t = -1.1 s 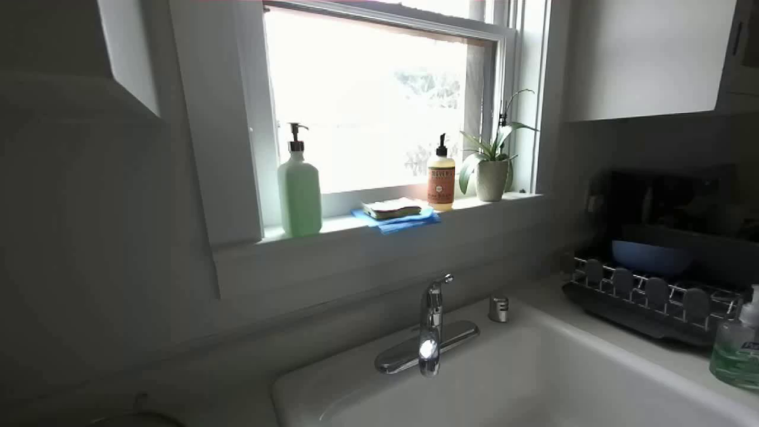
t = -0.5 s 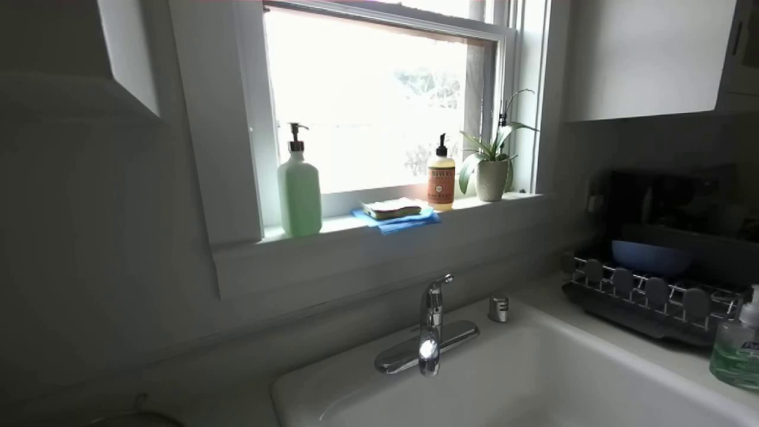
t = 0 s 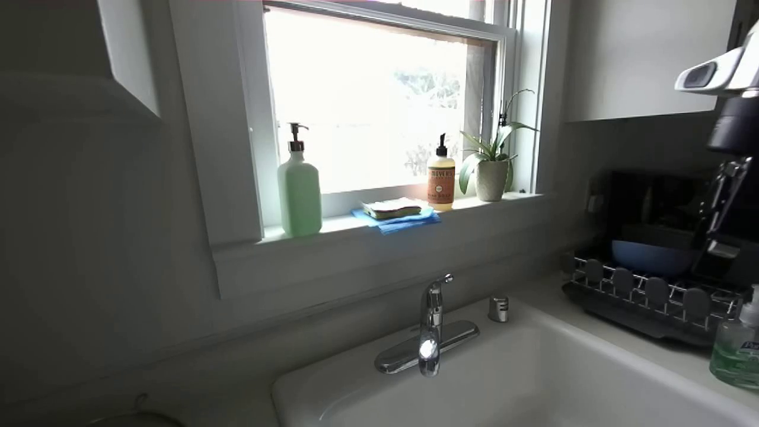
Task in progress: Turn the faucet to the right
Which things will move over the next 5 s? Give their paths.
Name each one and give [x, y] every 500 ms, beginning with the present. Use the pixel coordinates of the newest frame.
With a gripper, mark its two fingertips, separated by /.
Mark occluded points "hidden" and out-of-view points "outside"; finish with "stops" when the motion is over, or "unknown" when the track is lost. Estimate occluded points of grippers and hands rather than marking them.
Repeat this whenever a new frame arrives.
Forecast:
chrome faucet spout: [429, 345] [429, 345] [429, 345] [429, 345] [429, 345] [431, 346] [433, 346] [449, 345] [483, 339] [505, 325] [508, 314]
gripper: [700, 250]/[705, 274] [592, 282]/[583, 304] [515, 292]/[489, 311] [468, 313]/[427, 326] [447, 328]/[400, 336] [445, 342]/[395, 349] [462, 349]/[411, 359] [491, 346]/[440, 361] [530, 330]/[493, 358] [559, 310]/[542, 341] [577, 296]/[576, 325]

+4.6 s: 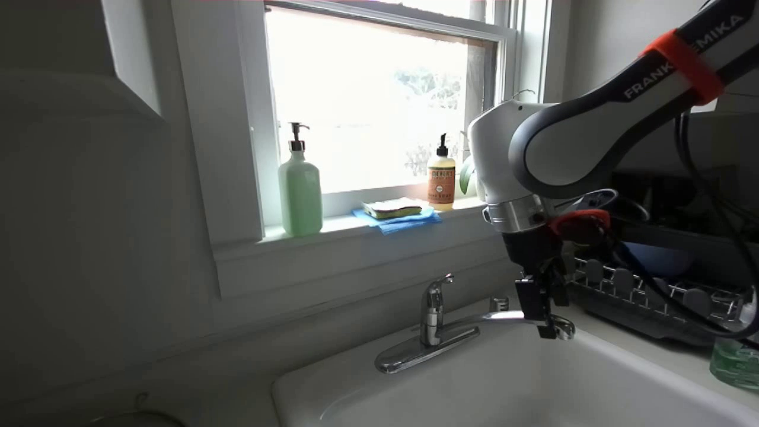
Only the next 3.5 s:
chrome faucet spout: [509, 321] [508, 313] [508, 304] stops
gripper: [563, 306]/[549, 337] [578, 294]/[580, 323] [571, 284]/[575, 310] [564, 281]/[569, 307] [560, 275]/[573, 299] [575, 239]/[594, 259] [583, 191]/[601, 208] [582, 175]/[599, 189]

